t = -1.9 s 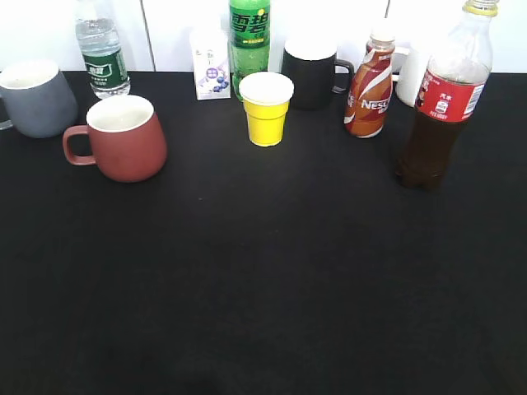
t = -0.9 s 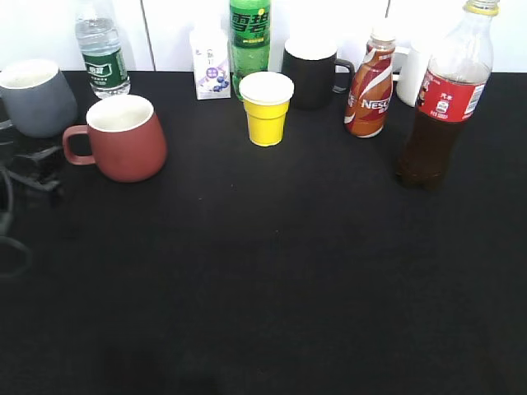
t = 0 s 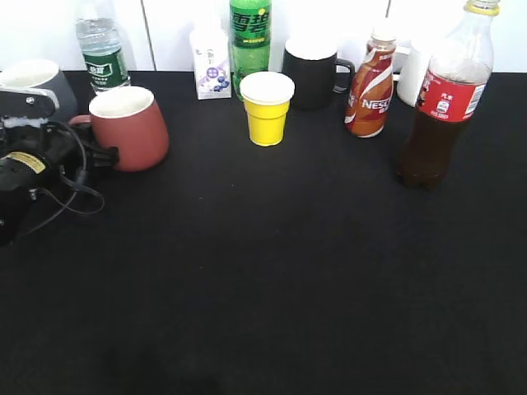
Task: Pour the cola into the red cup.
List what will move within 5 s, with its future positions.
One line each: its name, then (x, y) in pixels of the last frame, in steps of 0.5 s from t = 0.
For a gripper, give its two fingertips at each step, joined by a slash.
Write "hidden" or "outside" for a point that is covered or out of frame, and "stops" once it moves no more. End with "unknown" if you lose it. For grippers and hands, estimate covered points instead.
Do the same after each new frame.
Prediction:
red mug: (127, 129) (147, 114) (167, 99) (166, 99) (166, 99) (166, 99) (194, 123) (242, 126) (292, 123) (302, 110) (301, 113)
cola bottle with red label: (445, 100) (445, 100) (445, 100) (445, 100) (445, 100) (436, 96) (445, 60) (450, 37) (454, 16) (452, 12) (448, 15)
robot's left gripper: (87, 129)/(94, 129) (113, 65)/(120, 68) (132, 58)/(138, 61) (129, 56)/(136, 59) (130, 61)/(136, 64) (130, 61)/(136, 64) (146, 76)/(152, 79) (269, 64)/(274, 69) (277, 89)/(282, 94) (264, 62)/(270, 66) (263, 63)/(269, 67)
robot's right gripper: outside outside outside (488, 133)/outside (418, 130)/(468, 124) (398, 114)/(429, 109) (405, 82)/(438, 73) (394, 40)/(429, 2) (413, 9)/outside (413, 8)/outside (417, 7)/outside

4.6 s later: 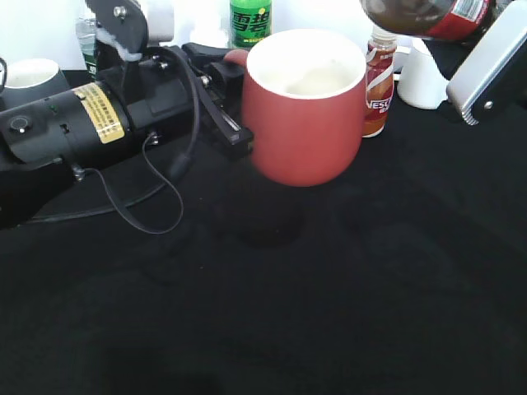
red mug: (301, 107) (300, 115) (297, 117) (294, 115) (294, 118) (293, 120) (294, 118) (273, 102) (204, 77) (146, 78) (140, 101)
cola bottle with red label: (451, 12) (447, 16) (445, 20) (444, 21) (443, 21) (442, 21) (445, 20) (456, 18) (471, 13) (477, 11) (477, 24)
robot's left gripper: (263, 63)/(269, 67) (263, 63)/(269, 67) (260, 76)/(266, 80) (255, 75)/(260, 78) (254, 76)/(260, 80) (254, 78)/(260, 82) (254, 80)/(260, 84) (235, 61)/(240, 65) (170, 45)/(176, 48) (94, 66)/(100, 67) (99, 115)/(104, 116)
robot's right gripper: (414, 8)/outside (418, 6)/outside outside outside outside outside outside (415, 18)/outside (418, 8)/outside outside (429, 41)/(461, 36)

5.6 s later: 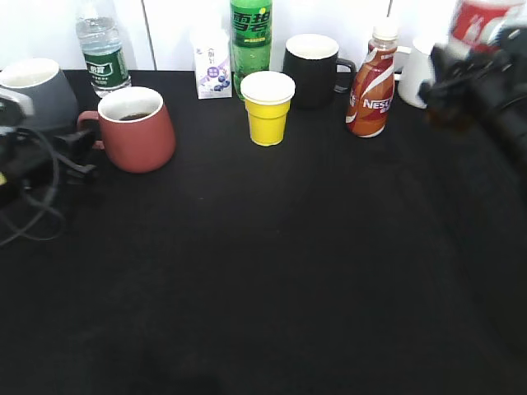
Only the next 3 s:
cola bottle with red label: (476, 39) (447, 76) (448, 77) (450, 78) stops
robot's left gripper: (73, 134)/(90, 138) (48, 106)/(68, 111) (48, 105)/(67, 110) (38, 102)/(58, 107) outside outside outside
robot's right gripper: (439, 53)/(471, 52) (417, 89)/(445, 88) (413, 99)/(454, 97) (428, 98)/(474, 96) (459, 150)/(509, 148) outside outside

